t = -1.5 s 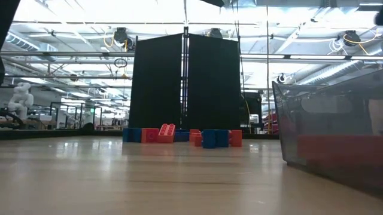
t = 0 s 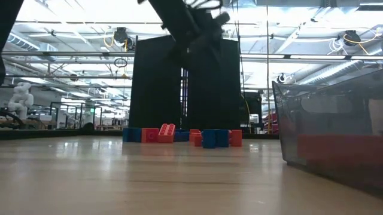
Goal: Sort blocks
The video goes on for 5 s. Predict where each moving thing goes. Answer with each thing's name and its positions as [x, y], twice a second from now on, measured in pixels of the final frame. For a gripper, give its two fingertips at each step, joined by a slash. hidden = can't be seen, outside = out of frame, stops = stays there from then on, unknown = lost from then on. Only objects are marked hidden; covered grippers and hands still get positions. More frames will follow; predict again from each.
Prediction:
orange block: [232, 138] [233, 138] [234, 138] [241, 138] [247, 138] [251, 139] stops
blue block: [222, 138] [223, 138] [224, 138] [226, 138] [228, 138] stops
robot's left gripper: [209, 73]/[229, 64] [232, 101]/[257, 94] [228, 122]/[256, 117] [241, 118]/[258, 113] [246, 119]/[256, 116] [257, 105]/[269, 101] [255, 105]/[261, 106] [260, 104]/[267, 103] [253, 105]/[264, 106] [254, 129]/[264, 134] [255, 130]/[262, 134]

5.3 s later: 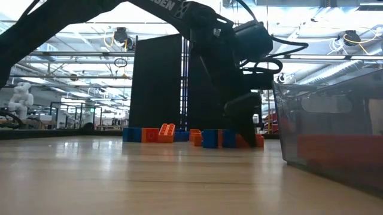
orange block: [249, 140] [263, 39] [309, 1] [341, 65] [363, 122] [350, 146] stops
orange block: [219, 138] [219, 138] [219, 138] [219, 138] [219, 138] [219, 138] [221, 137] [232, 135] [267, 139] [286, 142] [286, 142]
orange block: [199, 139] [199, 139] [199, 139] [199, 139] [199, 139] [199, 139] [199, 139] [199, 139] [194, 139] stops
robot's left gripper: [254, 130]/[257, 132] [274, 26]/[279, 19] outside outside outside [221, 60]/[240, 55] [218, 88]/[243, 81] [222, 117]/[250, 112] [224, 128]/[247, 125] [289, 90]/[306, 85] [299, 108]/[312, 107]

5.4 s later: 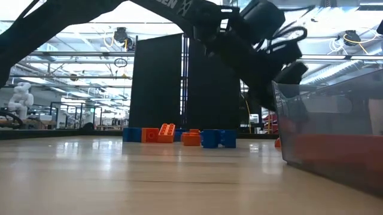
orange block: [286, 142] [286, 142] [286, 142] [286, 142] [286, 142] [289, 142] [286, 64] hidden [372, 0] [372, 95] [372, 152]
robot's left gripper: [300, 104]/[313, 103] [296, 104]/[307, 100] [293, 99]/[305, 95] [288, 105]/[301, 105] [294, 125]/[304, 128] [299, 134]/[302, 135] [294, 52]/[299, 48] outside outside outside [266, 7]/outside
robot's right gripper: outside outside outside outside outside outside outside outside/[382, 52] outside outside outside

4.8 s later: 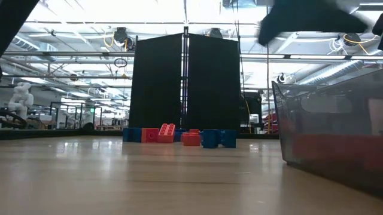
orange block: [191, 139] [191, 139] [190, 138] [189, 138] [188, 138] [188, 138] [188, 139] [188, 139] [188, 139] [185, 134] [195, 98]
orange block: [150, 135] [150, 135] [150, 135] [150, 135] [150, 135] [150, 135] [150, 135] [150, 135] [150, 135] [146, 135] [142, 135]
robot's left gripper: [369, 6]/outside [203, 38]/[214, 36] [173, 95]/[196, 94] [190, 123]/[219, 121] [186, 125]/[214, 125] [212, 93]/[223, 93] [203, 110]/[198, 111] [210, 112]/[200, 110] [201, 134]/[190, 134] [195, 135]/[191, 135] [205, 86]/[203, 84]
robot's right gripper: outside outside outside/[380, 47] outside/[373, 47] outside/[374, 47] outside/[373, 46] outside/[373, 46] outside/[373, 53] stops

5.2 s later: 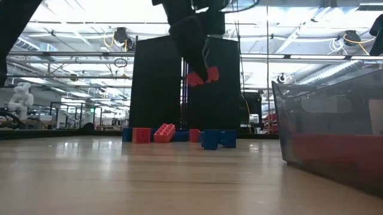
orange block: [350, 146] [350, 146] [350, 146] [350, 146] [350, 146] [350, 146] [348, 146] [345, 147] [343, 148] stops
orange block: [372, 152] [372, 152] [372, 152] [372, 152] [372, 152] [372, 152] [370, 151] [367, 152] [365, 153] stops
orange block: [202, 76] [213, 63] [249, 15] hidden hidden hidden [329, 58] [324, 64] [328, 55] [346, 93] [366, 121]
robot's left gripper: [212, 72]/[212, 70] [219, 65]/[220, 62] [259, 13]/[264, 4] outside outside outside [344, 53]/[364, 35] [332, 65]/[352, 49] [343, 47]/[371, 24] [347, 42]/outside outside

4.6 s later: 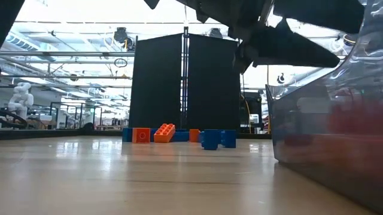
orange block: [356, 122] [369, 121] stops
orange block: [164, 133] [164, 133] [164, 133] [164, 133] [164, 133] [164, 133] [167, 134] [170, 135] [173, 136] stops
robot's left gripper: [349, 40]/outside outside [180, 71]/[196, 70] [174, 103]/[191, 106] [162, 104]/[178, 108] [171, 106]/[188, 107] [160, 118]/[177, 121] [172, 121]/[189, 122] [177, 122]/[194, 122] [179, 128]/[188, 129] [179, 127]/[185, 128]

